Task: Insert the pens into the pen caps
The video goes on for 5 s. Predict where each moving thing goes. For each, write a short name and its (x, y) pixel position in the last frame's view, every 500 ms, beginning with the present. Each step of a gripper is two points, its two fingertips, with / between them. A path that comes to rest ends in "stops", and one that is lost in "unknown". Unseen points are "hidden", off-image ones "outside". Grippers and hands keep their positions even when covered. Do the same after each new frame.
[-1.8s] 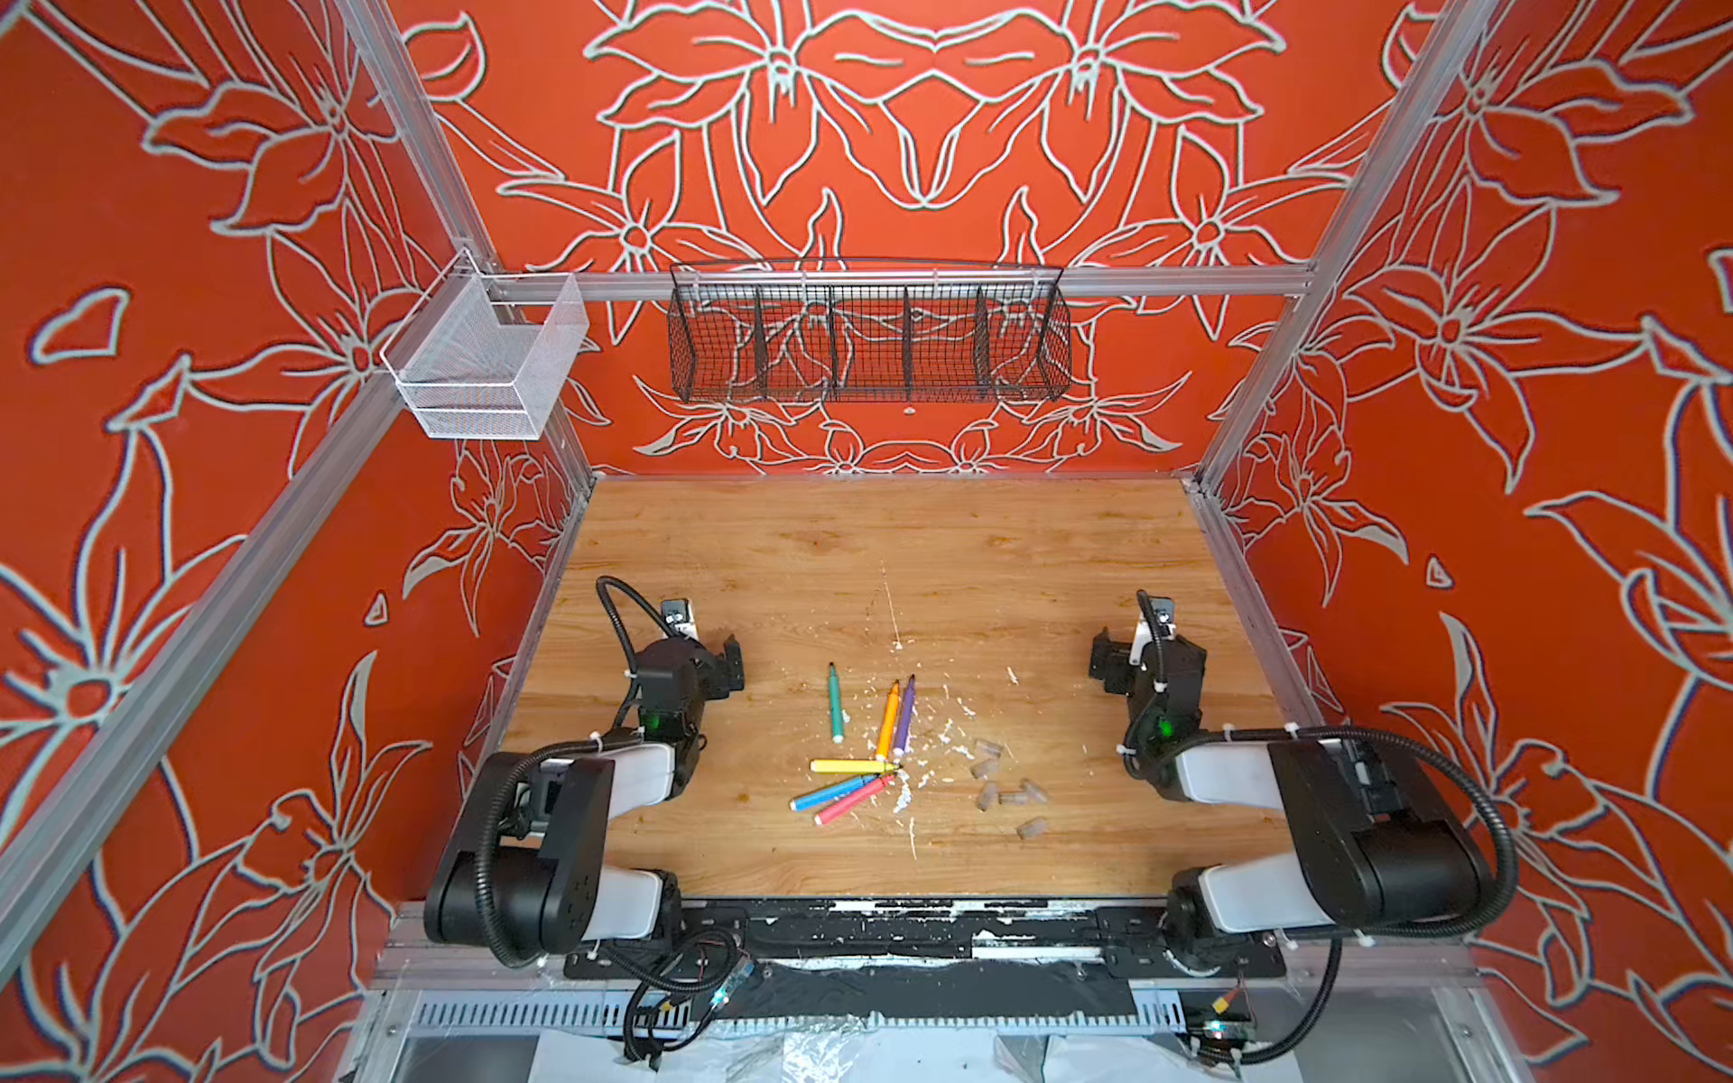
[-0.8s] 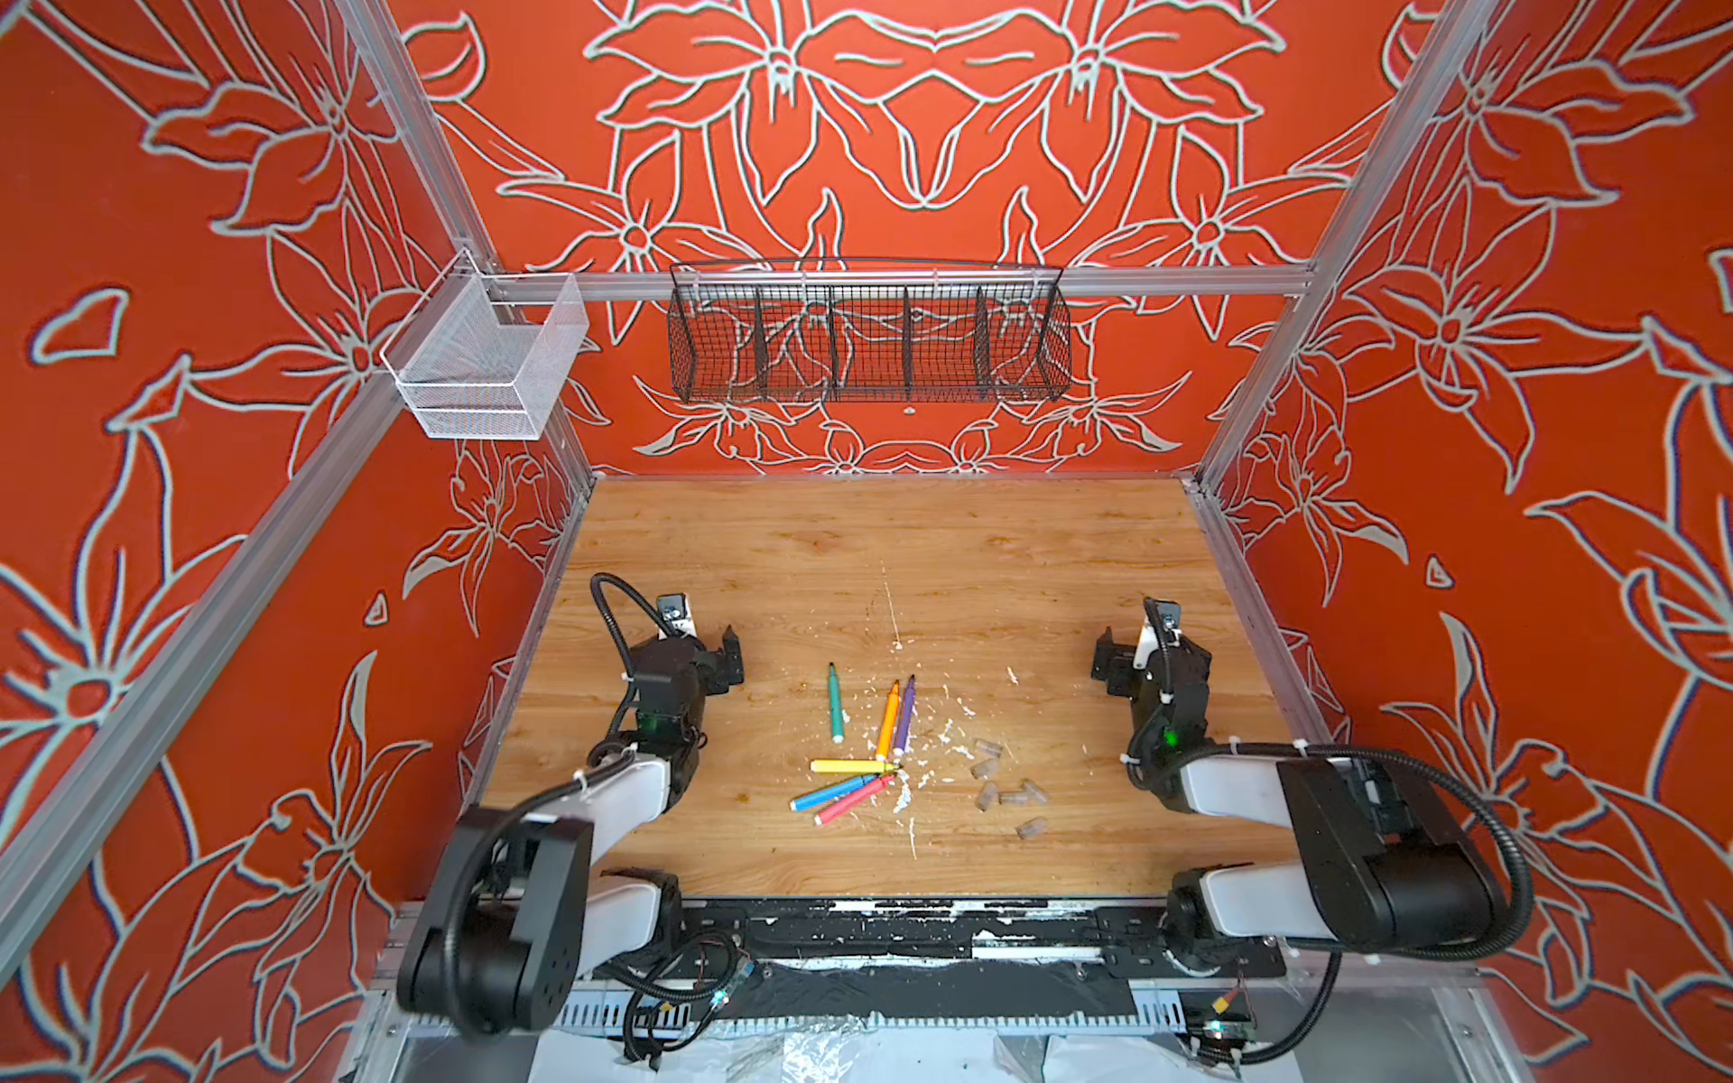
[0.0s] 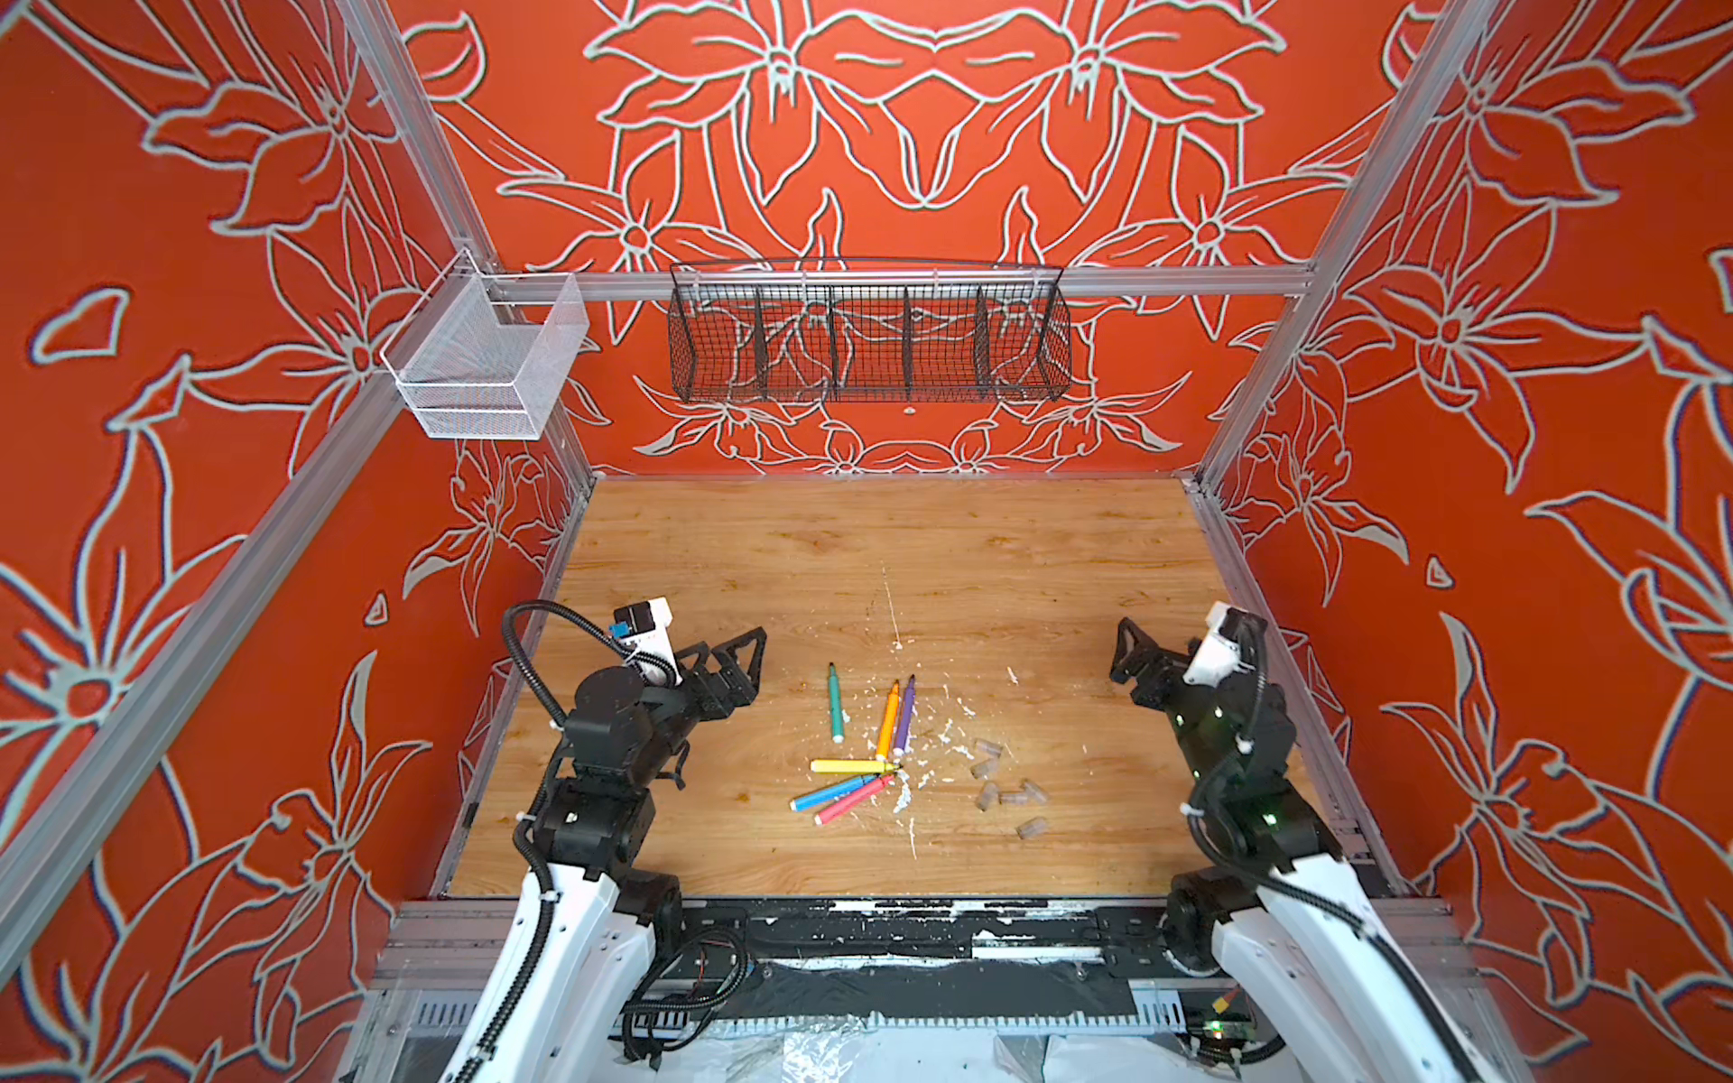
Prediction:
purple pen: (904, 712) (904, 712) (904, 712) hidden hidden hidden hidden (869, 625) (887, 640) (917, 663) (943, 687)
left gripper: (758, 628)/(764, 634) (739, 615)/(747, 620) (848, 661)/(861, 674) (864, 680)/(883, 691) (880, 699)/(906, 707) (895, 715)/(921, 719) (899, 710)/(915, 713) (876, 671)/(892, 675) (876, 659)/(892, 666) (902, 678)/(918, 687) (928, 698)/(944, 709)
right gripper: (1118, 623)/(1126, 617) (1121, 666)/(1129, 658) (1108, 677)/(1116, 669) (1111, 675)/(1120, 666) (1115, 673)/(1123, 663) (1118, 671)/(1126, 661) (1117, 670)/(1125, 659) (1065, 669)/(1072, 658) (988, 676)/(995, 665) (941, 681)/(951, 670) (946, 680)/(958, 669)

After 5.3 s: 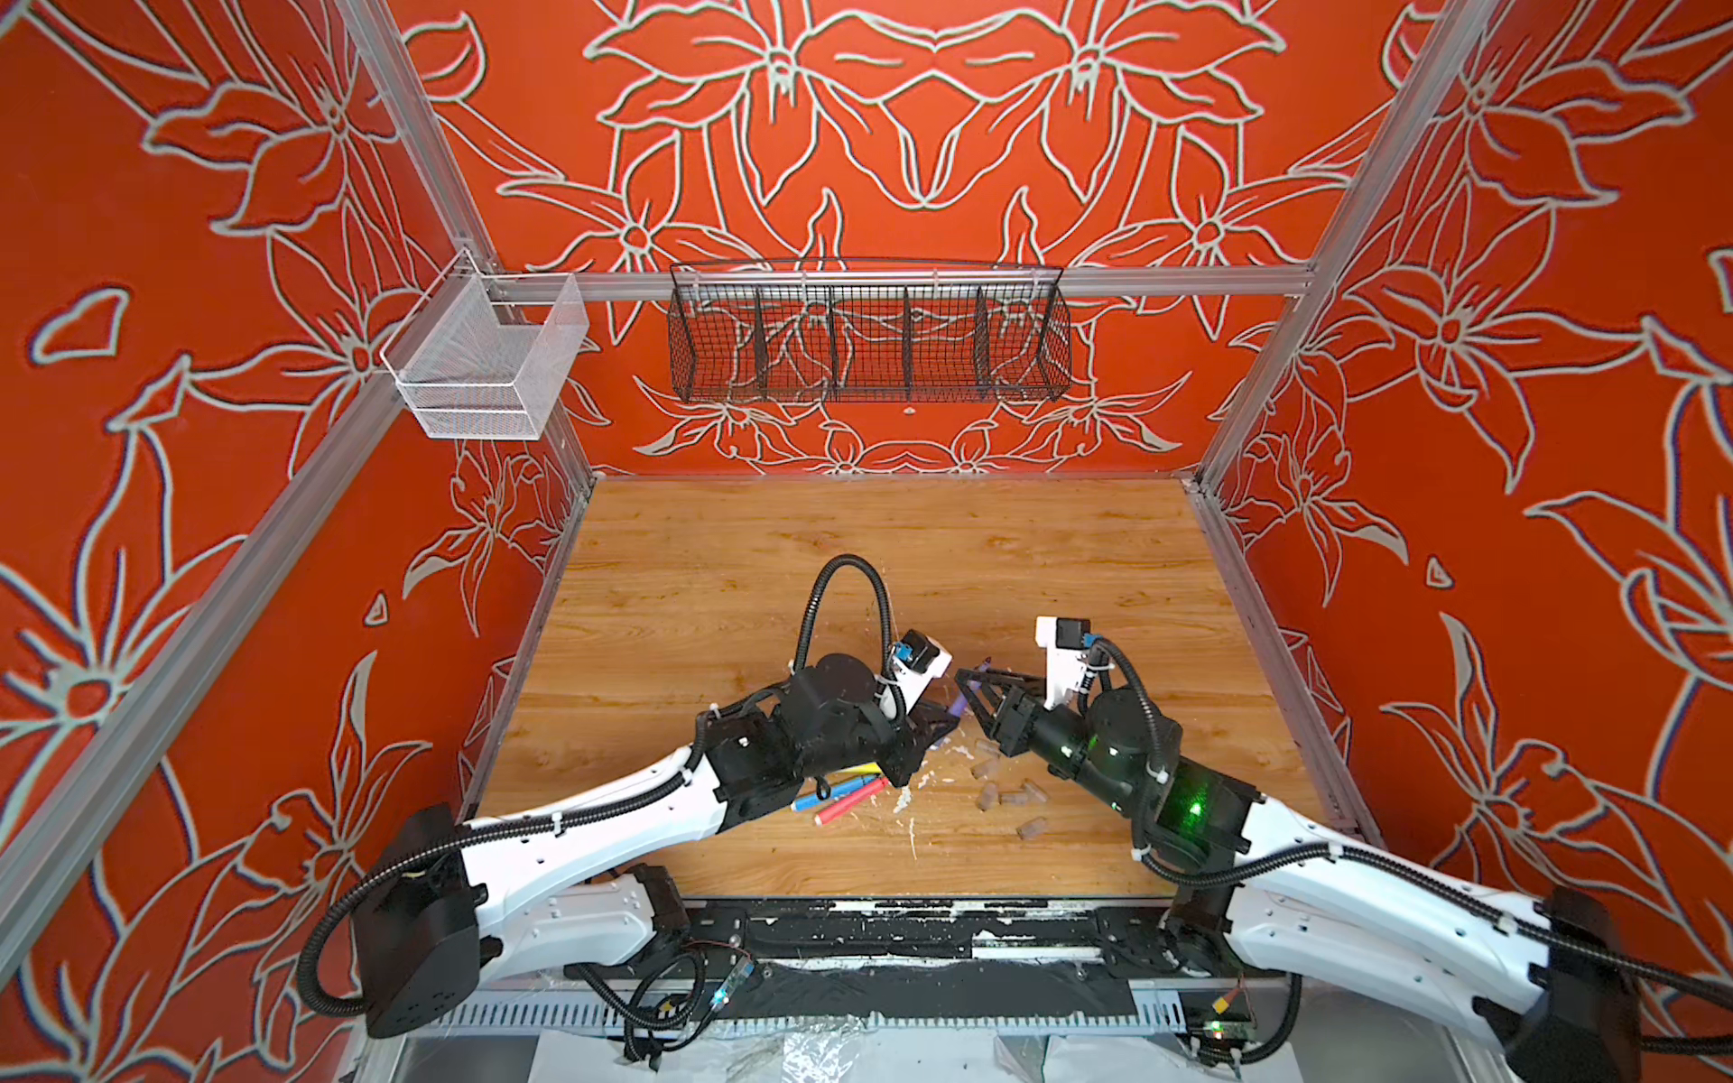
purple pen: (956, 704) (959, 709) (943, 709) (940, 707) (929, 691) (898, 670) stops
left gripper: (942, 712)/(959, 723) (948, 715)/(964, 728) (932, 715)/(948, 726) (929, 713)/(945, 723) (916, 699)/(932, 710) (889, 676)/(909, 683) stops
right gripper: (956, 680)/(969, 669) (956, 682)/(969, 674) (945, 691)/(956, 676) (940, 693)/(951, 679) (940, 693)/(950, 680) (1002, 689)/(1011, 677) (1010, 768)/(1024, 759) (1016, 813)/(1034, 802) (1024, 834)/(1043, 820) stops

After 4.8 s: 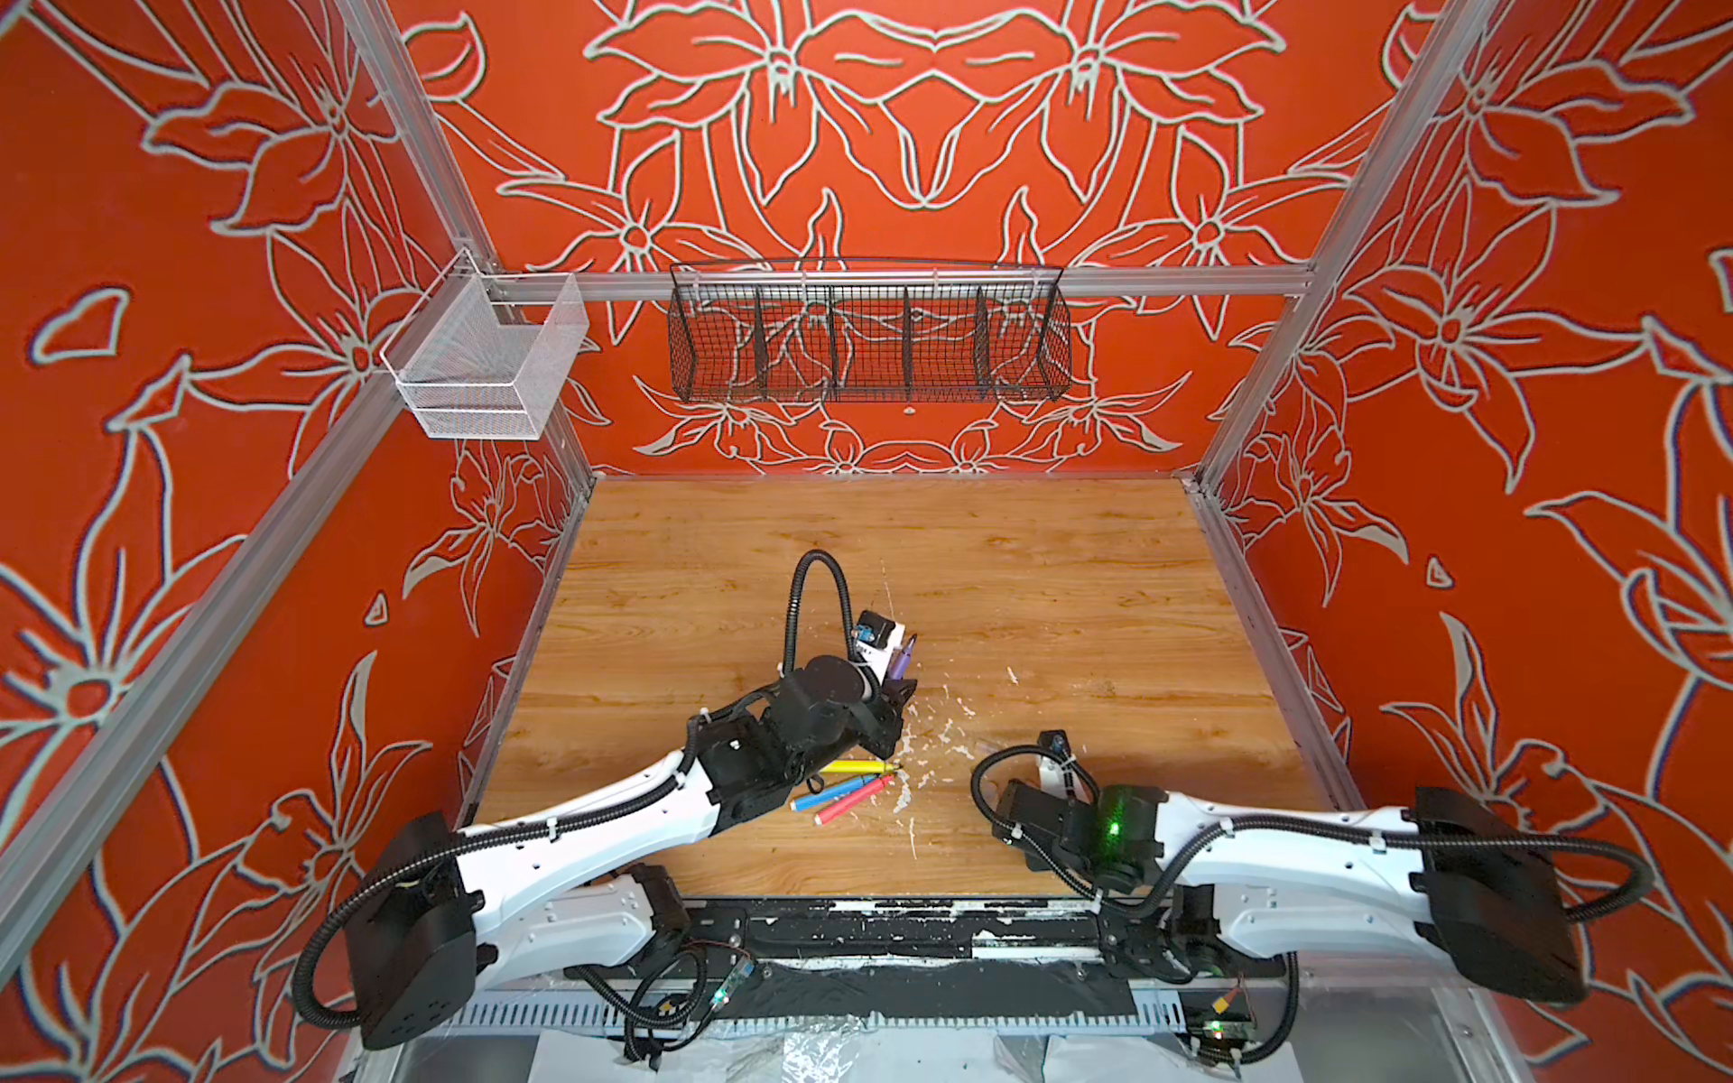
purple pen: (896, 669) (892, 670) (889, 671) (916, 693) (934, 712) (943, 721) stops
clear pen cap: hidden hidden hidden (1029, 690) (1019, 682) (994, 680) (1001, 677) (993, 675) (983, 675) stops
left gripper: (888, 677)/(913, 685) (884, 678)/(909, 685) (881, 679)/(905, 685) (905, 699)/(932, 710) (924, 717)/(955, 733) (933, 727)/(965, 741) stops
right gripper: (1026, 831)/(1037, 820) (1036, 808)/(1047, 799) (1047, 785)/(1057, 777) (1028, 722)/(1041, 714) (1011, 690)/(1026, 682) (986, 688)/(1000, 680) (993, 686)/(1007, 677) (985, 682)/(999, 674) (975, 680)/(989, 672) stops

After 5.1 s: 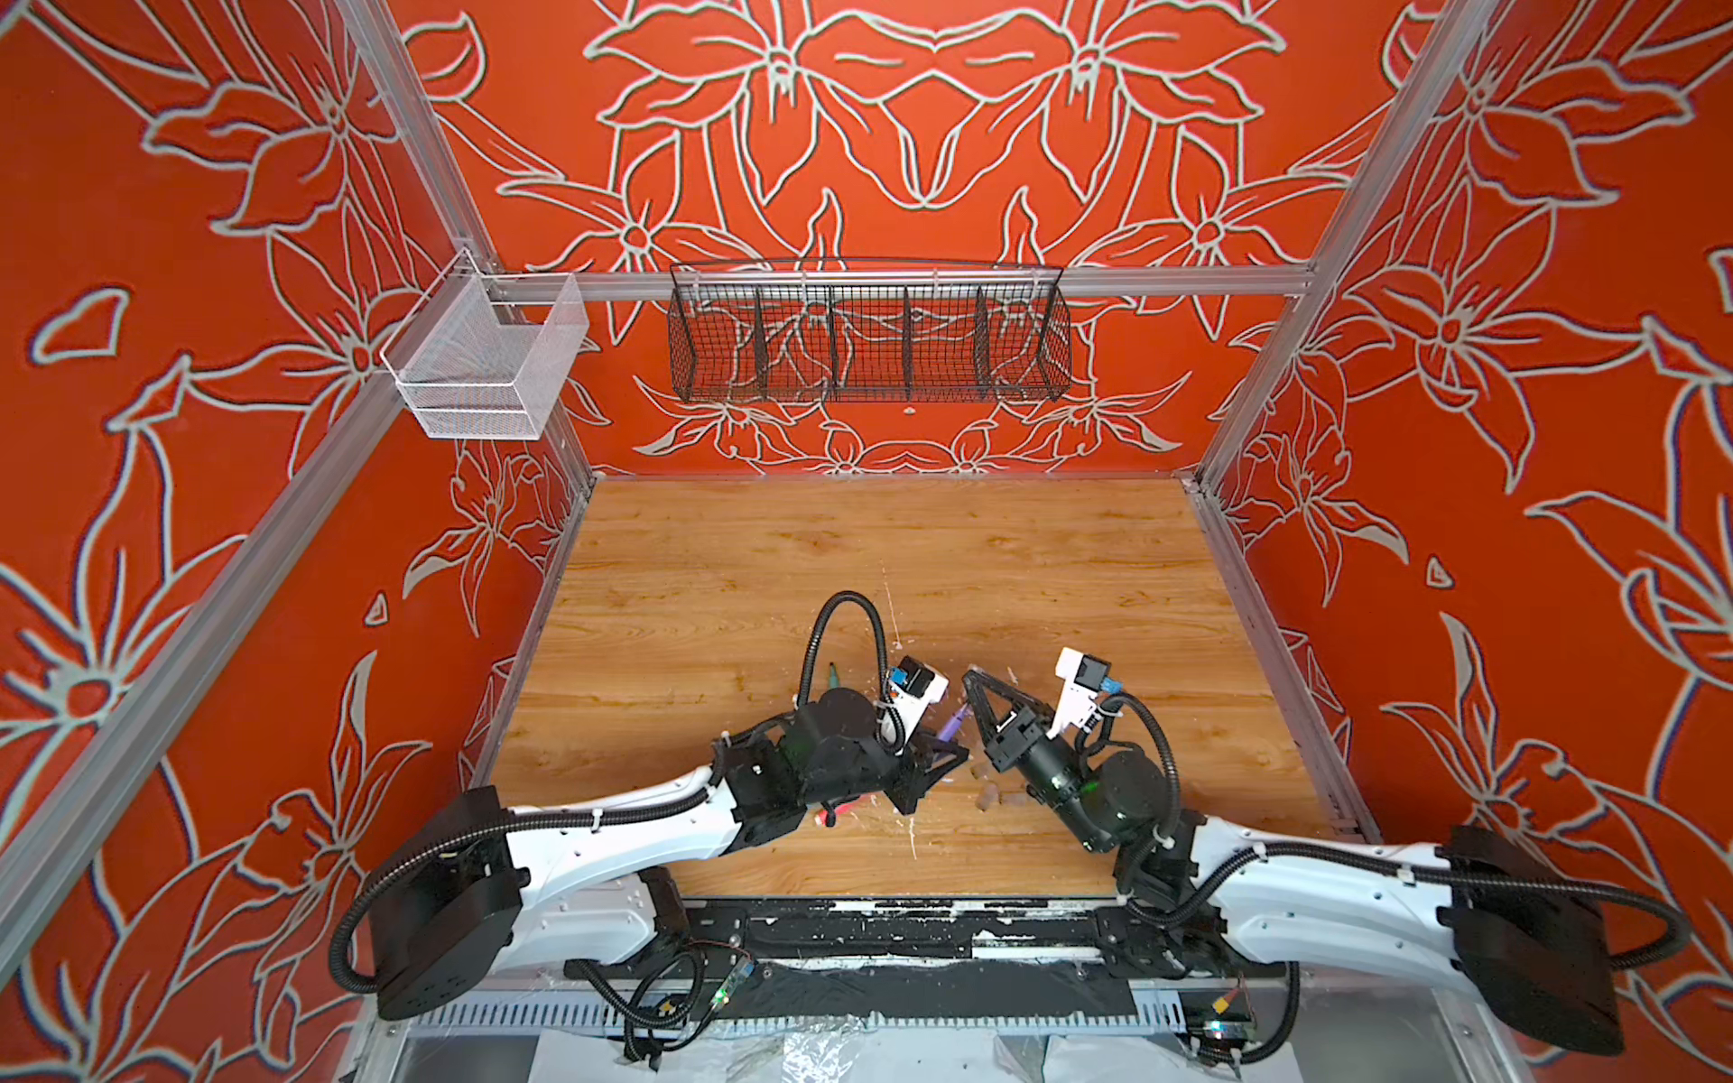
purple pen: (948, 731) (934, 726) (915, 717) (880, 706) (868, 702) stops
clear pen cap: (972, 674) (959, 674) (937, 674) (892, 664) (878, 666) (883, 663) (885, 661) (883, 660) (878, 660) (875, 663) hidden
left gripper: (937, 739)/(967, 753) (923, 734)/(953, 745) (907, 726)/(936, 736) (869, 714)/(898, 725) stops
right gripper: (964, 680)/(978, 671) (953, 680)/(967, 671) (930, 679)/(943, 671) (887, 667)/(901, 661) (871, 681)/(886, 667) (869, 733)/(890, 696) (869, 739)/(891, 707) (884, 706)/(914, 678) (886, 654)/(921, 643) (860, 652)/(888, 641) (865, 649)/(889, 639)

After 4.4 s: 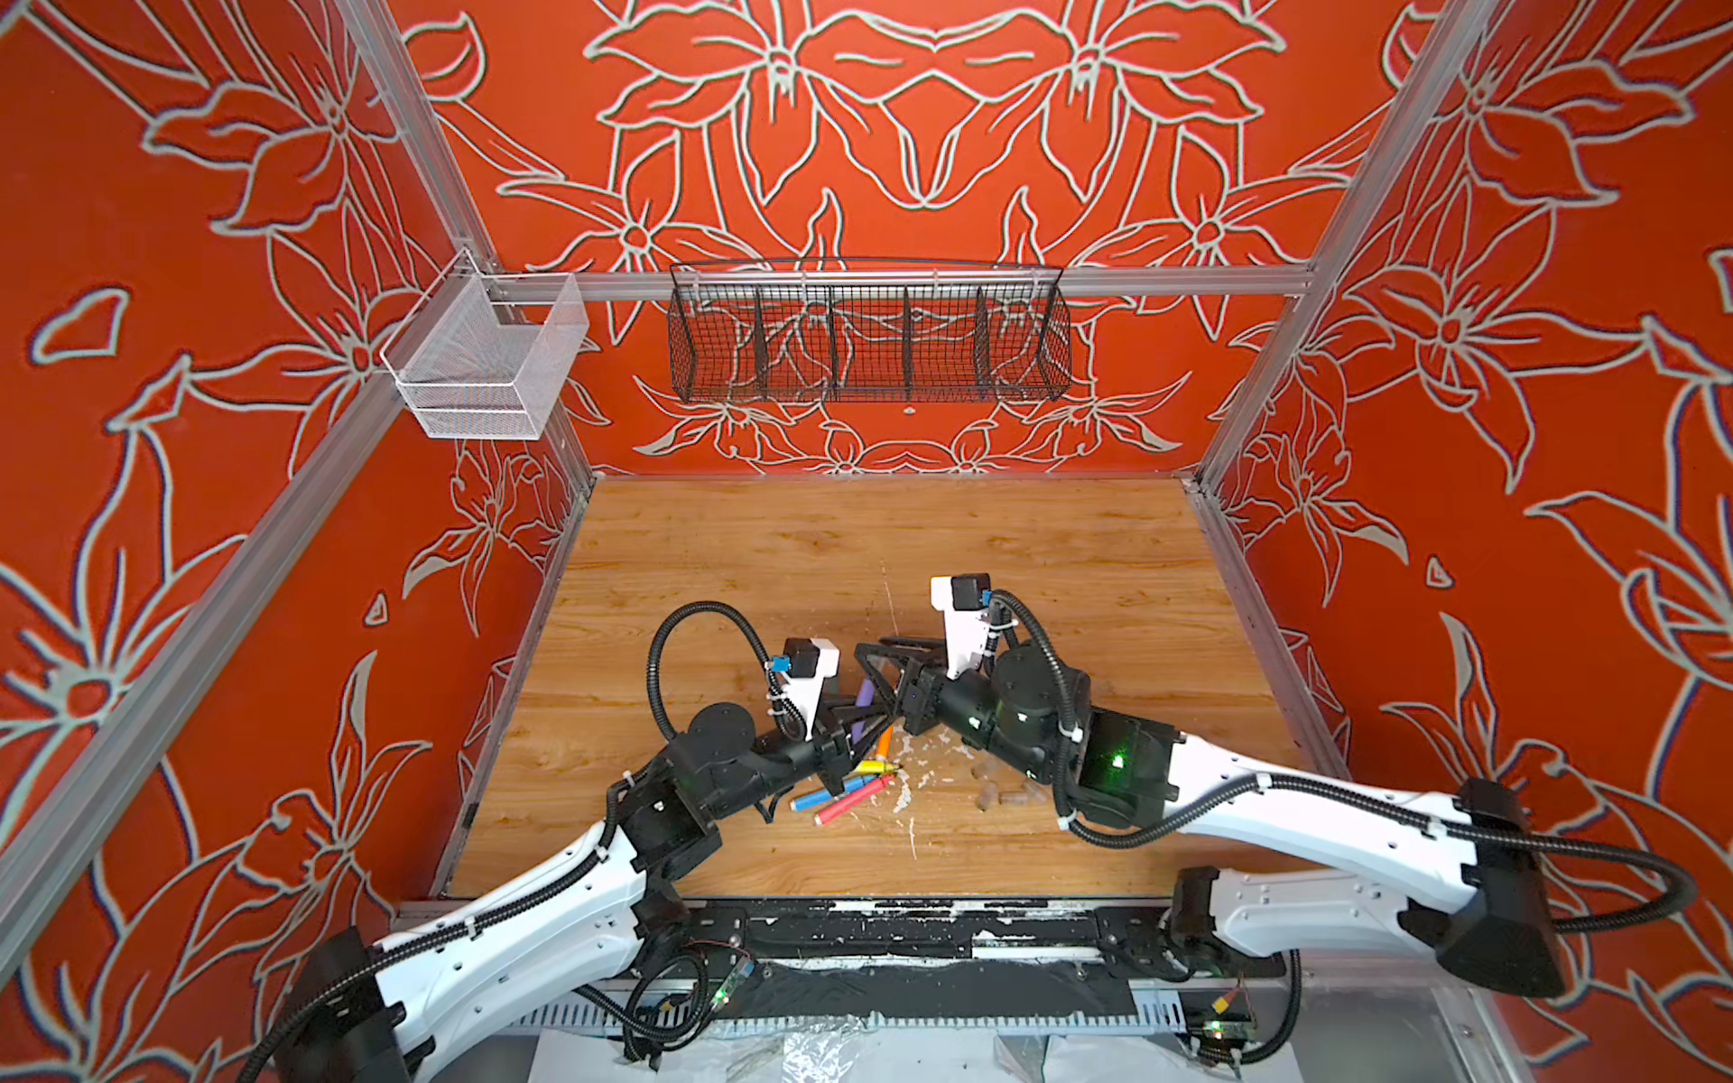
purple pen: (866, 693) (869, 694) (872, 695) (875, 699) (877, 716) (871, 726) (854, 707) (802, 641) (788, 677) (780, 701) (780, 704)
clear pen cap: (875, 663) hidden hidden hidden hidden hidden hidden (807, 598) hidden hidden hidden
left gripper: (856, 707)/(888, 715) (858, 707)/(888, 716) (860, 707)/(888, 717) (862, 710)/(889, 721) (865, 725)/(892, 738) (860, 734)/(888, 748) (844, 716)/(875, 728) (796, 650)/(829, 648) (781, 680)/(803, 680) (772, 701)/(788, 701) (768, 704)/(794, 704)
right gripper: (858, 653)/(888, 642) (864, 650)/(889, 640) (870, 647)/(890, 638) (876, 648)/(892, 640) (881, 665)/(895, 657) (874, 677)/(887, 669) (863, 691)/(882, 680) (862, 741)/(900, 715) (990, 694)/(1014, 661) (1080, 670)/(1097, 632) (1102, 680)/(1120, 642)

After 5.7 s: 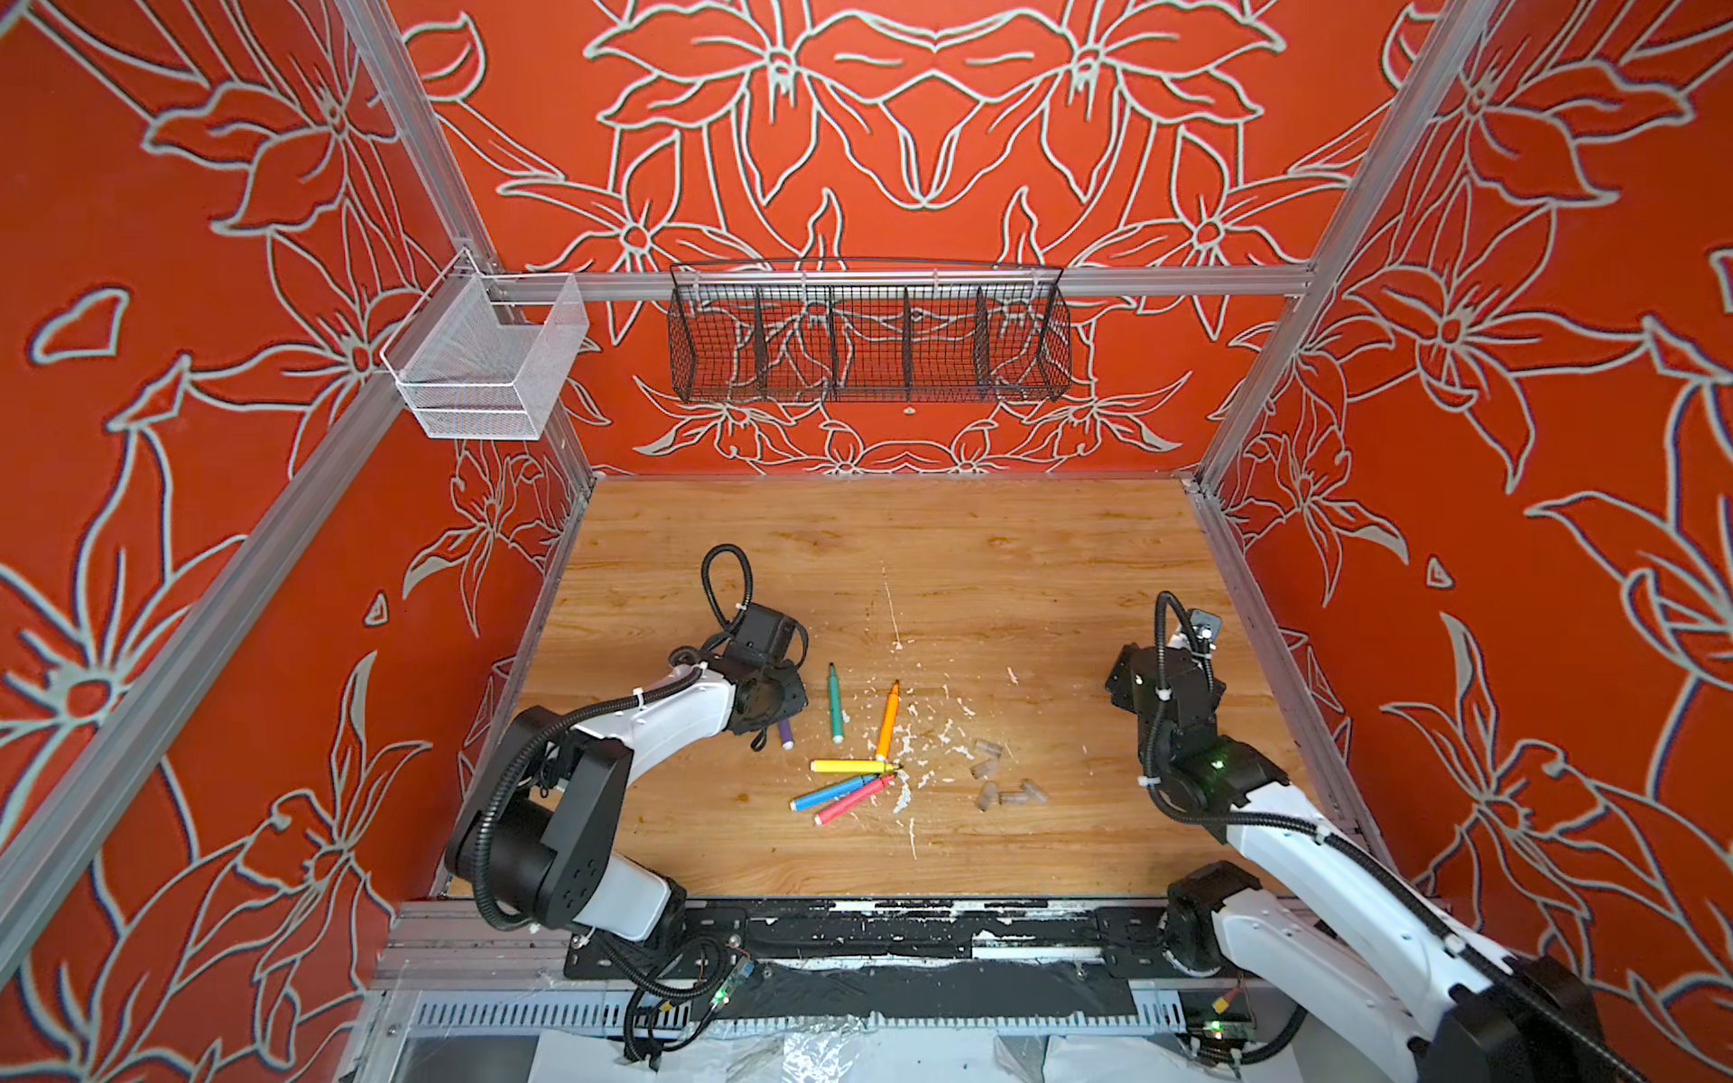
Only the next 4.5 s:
green pen: (834, 701) (834, 701) (834, 701) (834, 701) (834, 701) (834, 701) (834, 697) (854, 676) (875, 670) (885, 675)
left gripper: (766, 699)/(799, 699) (783, 693)/(815, 693) (810, 707)/(842, 707) (823, 707)/(856, 707) (823, 704)/(853, 704) (828, 702)/(846, 702) (829, 697)/(845, 697) (846, 687)/(862, 691) (865, 685)/(883, 690) (872, 690)/(890, 697)
right gripper: (1108, 685)/(1126, 647) (1108, 685)/(1126, 647) (1108, 685)/(1126, 647) (1108, 685)/(1126, 647) (1108, 685)/(1126, 647) (1108, 685)/(1126, 647) (1108, 689)/(1129, 649) (1014, 693)/(1017, 658) (930, 696)/(920, 662) (894, 686)/(879, 653)

